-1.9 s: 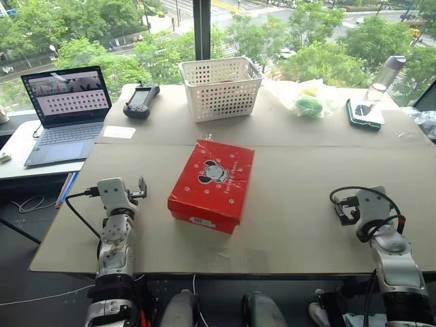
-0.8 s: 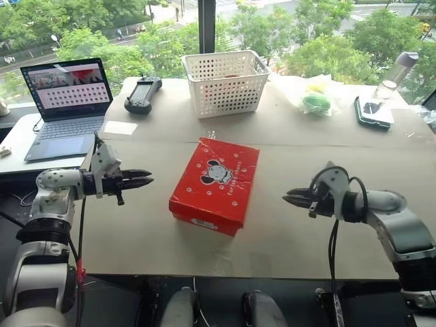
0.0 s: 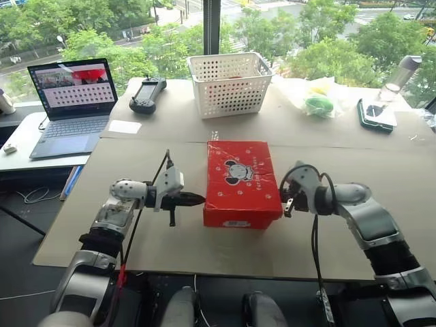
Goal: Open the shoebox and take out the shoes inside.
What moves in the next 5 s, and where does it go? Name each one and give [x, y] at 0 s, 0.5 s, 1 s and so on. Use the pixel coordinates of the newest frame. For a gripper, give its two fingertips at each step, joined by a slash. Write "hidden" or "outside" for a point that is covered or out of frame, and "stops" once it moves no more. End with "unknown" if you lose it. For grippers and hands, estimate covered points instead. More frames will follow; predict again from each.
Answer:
red shoebox with hinged lid: [241, 185] [253, 183] [263, 182] [263, 182] [262, 177] [250, 171] [232, 178] [224, 182] stops
left gripper: [206, 200]/[205, 198] [198, 194]/[197, 192] [193, 194]/[192, 192] [191, 202]/[190, 200] [191, 199]/[191, 197] [184, 183]/[183, 181] [169, 164]/[168, 162] [166, 173]/[165, 171] [171, 180]/[171, 178] [182, 176]/[181, 174] [185, 185]/[184, 183]
right gripper: [270, 196]/[270, 193] [282, 194]/[283, 192] [292, 192]/[292, 190] [287, 183]/[287, 181] [287, 170]/[287, 168] [240, 116]/[241, 114] [239, 139]/[240, 136] [243, 157]/[244, 155] [251, 164]/[260, 153] [253, 173]/[269, 160] [251, 178]/[267, 166]

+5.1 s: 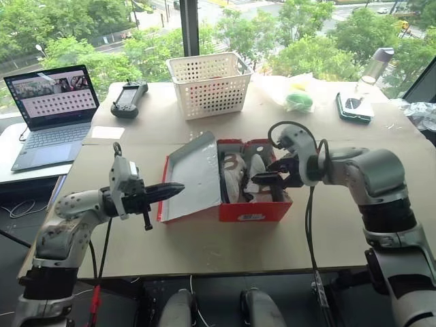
white sneaker with black sole: [262, 181] [258, 184] [256, 185] [258, 184] [259, 183] [259, 183] [258, 183] [256, 181] [260, 161] [264, 121] [341, 123]
left gripper: [185, 187]/[185, 185] [190, 188]/[189, 186] [191, 185]/[191, 183] [191, 184]/[190, 182] [191, 185]/[191, 183] [191, 184]/[191, 182] [191, 183]/[191, 181] [193, 182]/[192, 180] [193, 178]/[193, 176] [200, 176]/[199, 174] [203, 178]/[202, 176]
right gripper: [251, 179]/[266, 168] [246, 183]/[260, 172] [255, 177]/[260, 173] [258, 174]/[260, 171] [257, 178]/[263, 173] [254, 194]/[268, 183] [256, 191]/[264, 185] [258, 189]/[261, 186] [262, 165]/[264, 162] [269, 127]/[271, 124] [342, 125]/[345, 121]

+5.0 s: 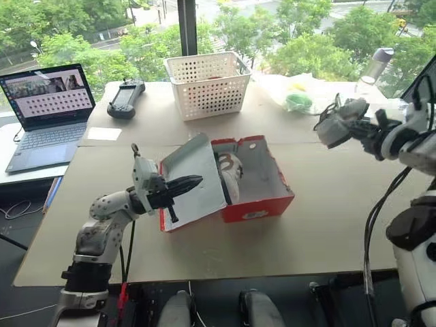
white sneaker with black sole: [341, 123] [316, 160] [328, 171] [329, 171] stops
white sneaker with black sole: [228, 177] [228, 177] [228, 177] [228, 177] [228, 177] [230, 176] [231, 175] [237, 165] [242, 158] [294, 69] [411, 131]
right gripper: [342, 125]/[345, 121] [317, 165]/[320, 162] [341, 185]/[364, 174] [299, 173]/[320, 163] [235, 184]/[253, 172] [223, 190]/[240, 179] [224, 189]/[235, 181] [232, 179]/[241, 172] [240, 171]/[247, 166] [287, 84]/[300, 81] [403, 136]/[411, 134]

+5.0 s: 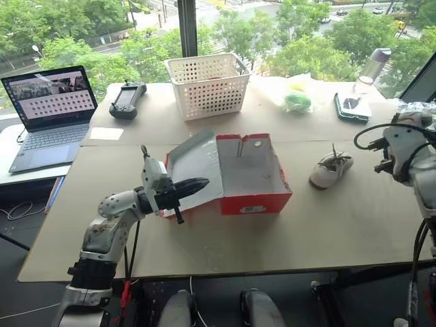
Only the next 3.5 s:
white sneaker with black sole: [411, 131] [398, 150] [383, 165] [368, 181] [374, 179] stops
left gripper: [210, 181]/[209, 179] [209, 182]/[208, 180] [207, 183]/[207, 180] [206, 183]/[205, 181] [175, 178]/[174, 177] [139, 172]/[138, 171] [120, 176]/[118, 175] [114, 181]/[112, 181]
right gripper: [403, 136]/[411, 134] [382, 150]/[395, 144] [359, 157]/[378, 149] [337, 164]/[361, 154] [329, 167]/[352, 156] [327, 172]/[346, 164] [325, 181]/[337, 176] [327, 187]/[331, 185]

